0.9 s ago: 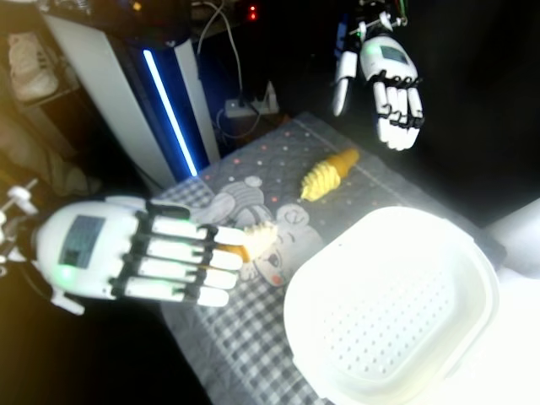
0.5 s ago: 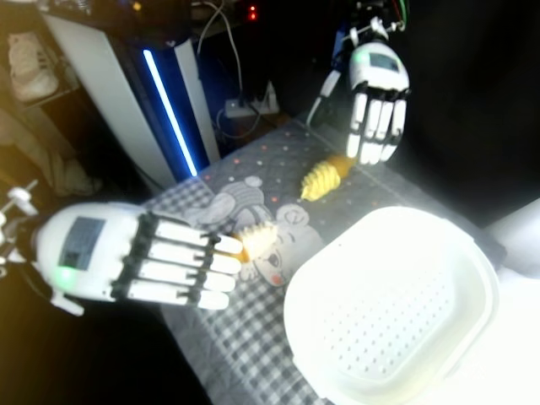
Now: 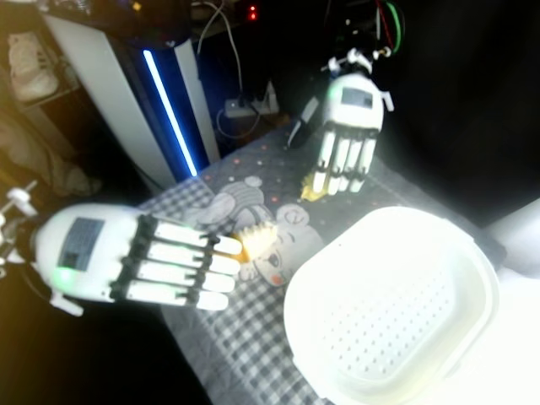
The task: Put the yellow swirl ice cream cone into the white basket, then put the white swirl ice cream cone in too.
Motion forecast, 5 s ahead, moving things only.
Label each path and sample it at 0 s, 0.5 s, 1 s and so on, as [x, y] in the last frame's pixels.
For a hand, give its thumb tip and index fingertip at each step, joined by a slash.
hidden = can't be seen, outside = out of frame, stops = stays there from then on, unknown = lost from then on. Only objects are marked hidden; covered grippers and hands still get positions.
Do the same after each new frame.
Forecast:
yellow swirl ice cream cone: [329, 175] [326, 175] [333, 181] [341, 186] [344, 188] [343, 187] [355, 170] [393, 200] [405, 221] [400, 236] [394, 250]
left robot hand: [187, 223]/[242, 247] [186, 223]/[241, 246] [189, 224]/[244, 247] [191, 225]/[246, 248] [192, 225]/[247, 248] [192, 225]/[247, 248] [194, 224]/[248, 247] [196, 228]/[249, 251] [204, 225]/[256, 242] [216, 216]/[265, 225] [227, 208]/[275, 208]
right robot hand: [289, 145]/[317, 191] [305, 160]/[321, 195] [315, 159]/[337, 197] [324, 157]/[353, 200] [322, 165]/[348, 212] [332, 172]/[350, 218] [346, 154]/[368, 196] [368, 193]/[421, 227] [363, 190]/[428, 217] [340, 158]/[405, 180] [317, 127]/[381, 142]

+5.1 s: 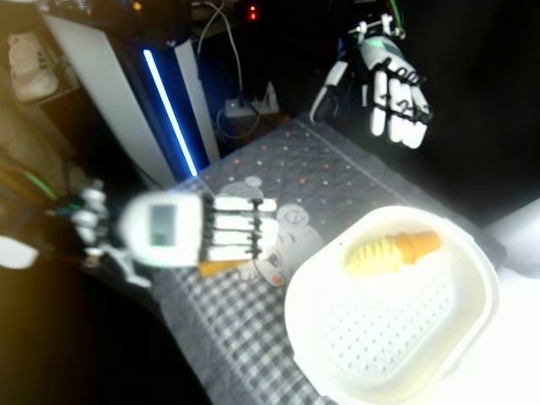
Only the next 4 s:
white swirl ice cream cone: [240, 250] [240, 250] [240, 250] [237, 252] [244, 261] [310, 299] [342, 327] [348, 340] [348, 340]
left robot hand: [229, 207]/[277, 205] [234, 223]/[279, 227] [238, 239]/[282, 250] [237, 239]/[272, 255] [246, 246]/[286, 265] [320, 275]/[364, 305] [340, 255]/[420, 300] [296, 184]/[402, 201] [228, 105]/[315, 46]
right robot hand: [312, 121]/[376, 135] [313, 120]/[381, 135] [315, 119]/[385, 135] [318, 118]/[388, 132] [322, 120]/[391, 135] [322, 123]/[393, 139] [322, 123]/[393, 139] [323, 108]/[404, 119] [327, 80]/[429, 83]

